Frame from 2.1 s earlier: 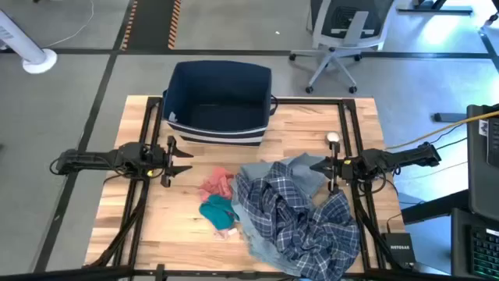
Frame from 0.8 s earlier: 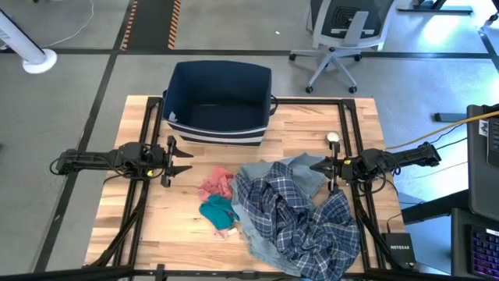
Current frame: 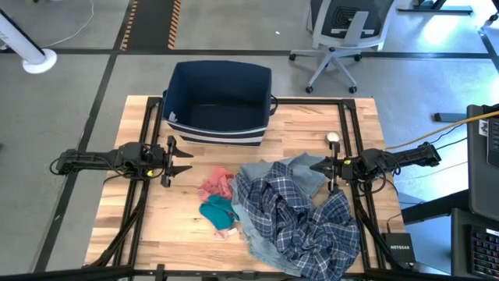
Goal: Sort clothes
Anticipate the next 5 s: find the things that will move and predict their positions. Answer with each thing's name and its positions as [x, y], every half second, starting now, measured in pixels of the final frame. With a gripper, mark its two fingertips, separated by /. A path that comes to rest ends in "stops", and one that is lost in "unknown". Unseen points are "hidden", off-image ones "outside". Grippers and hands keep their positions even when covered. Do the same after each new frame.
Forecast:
robot's left gripper: [194, 157]/[193, 166] [194, 157]/[193, 166] [194, 157]/[193, 166] [194, 157]/[193, 166] [193, 156]/[193, 166] [176, 137]/[177, 147] [167, 130]/[169, 141] [167, 123]/[170, 133] [171, 128]/[174, 137] stops
robot's right gripper: [310, 169]/[310, 169] [310, 169]/[310, 169] [310, 169]/[310, 169] [310, 169]/[310, 169] [310, 169]/[310, 169] [310, 169]/[310, 169] [310, 169]/[310, 168] [317, 159]/[317, 158] [313, 151]/[313, 150] [296, 167]/[296, 166] [311, 179]/[310, 179]

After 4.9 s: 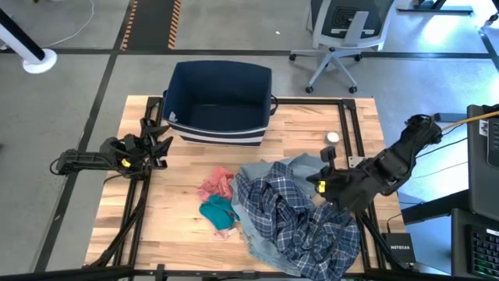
robot's right gripper: [307, 180]/[307, 179] [315, 182]/[315, 181] [315, 188]/[314, 181] [318, 192]/[316, 172] [330, 185]/[329, 166] [327, 182]/[327, 164] [324, 191]/[323, 173] [313, 202]/[311, 183] [297, 221]/[292, 203] [287, 229]/[281, 212] [282, 213]/[278, 202]

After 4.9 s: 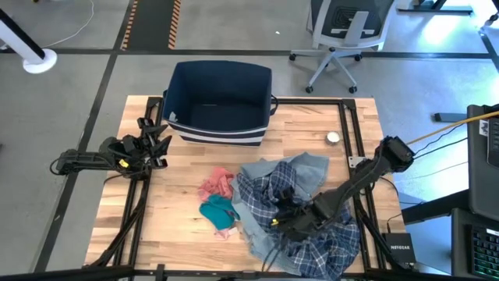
blue plaid shirt: [301, 221] [292, 206] [283, 192] [271, 169] [260, 146] [251, 129] [255, 136] stops
robot's right gripper: [283, 216]/[277, 202] [278, 191]/[278, 189] [270, 146]/[270, 145] [257, 70]/[257, 69] [229, 46]/[230, 45] [219, 63]/[219, 62] [235, 83]/[235, 73] [252, 91]/[251, 78] [279, 145]/[276, 133] [295, 158]/[290, 148] [305, 148]/[303, 138]

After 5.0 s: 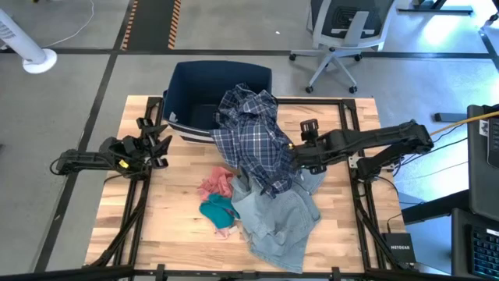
blue plaid shirt: [254, 140] [253, 140] [250, 137] [247, 131] [245, 121] [241, 108] [237, 94] [232, 95] [227, 107] stops
robot's right gripper: [305, 148]/[303, 138] [285, 168]/[282, 159] [255, 171]/[252, 160] [245, 125]/[247, 113] [248, 58]/[255, 46] [232, 23]/[241, 11] outside [217, 43]/[222, 32] [238, 90]/[237, 80] [248, 150]/[242, 141] [246, 162]/[238, 160]

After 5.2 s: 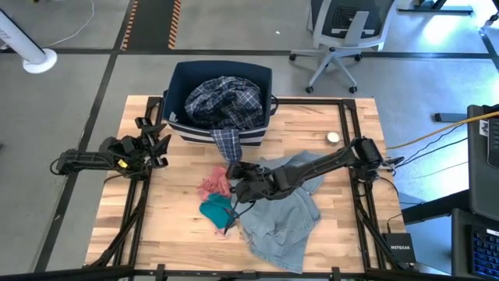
robot's right gripper: [239, 163]/[232, 162] [244, 159]/[236, 158] [236, 150]/[229, 148] [227, 144]/[225, 143] [222, 110]/[221, 110] [233, 63]/[233, 63] [244, 72]/[245, 68] [248, 79]/[249, 69] [247, 84]/[248, 72] [254, 86]/[255, 72] [267, 119]/[264, 104]

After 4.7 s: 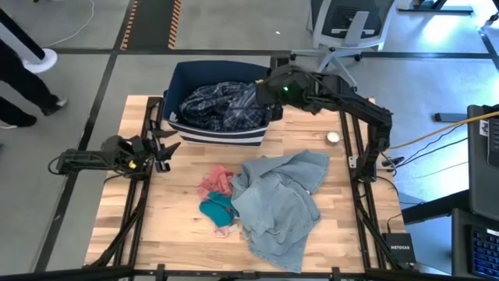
robot's left gripper: [178, 132]/[180, 142] [174, 126]/[178, 136] [174, 126]/[178, 135] [174, 126]/[177, 135] [173, 125]/[177, 135] stops
robot's right gripper: [259, 90]/[260, 76] [274, 145]/[270, 131] [291, 198]/[286, 187] [292, 229]/[288, 217] [306, 213]/[304, 202] [306, 209]/[310, 197] [302, 216]/[304, 204] [297, 212]/[299, 201] [296, 211]/[298, 200] [295, 209]/[296, 202] [285, 218]/[285, 210]

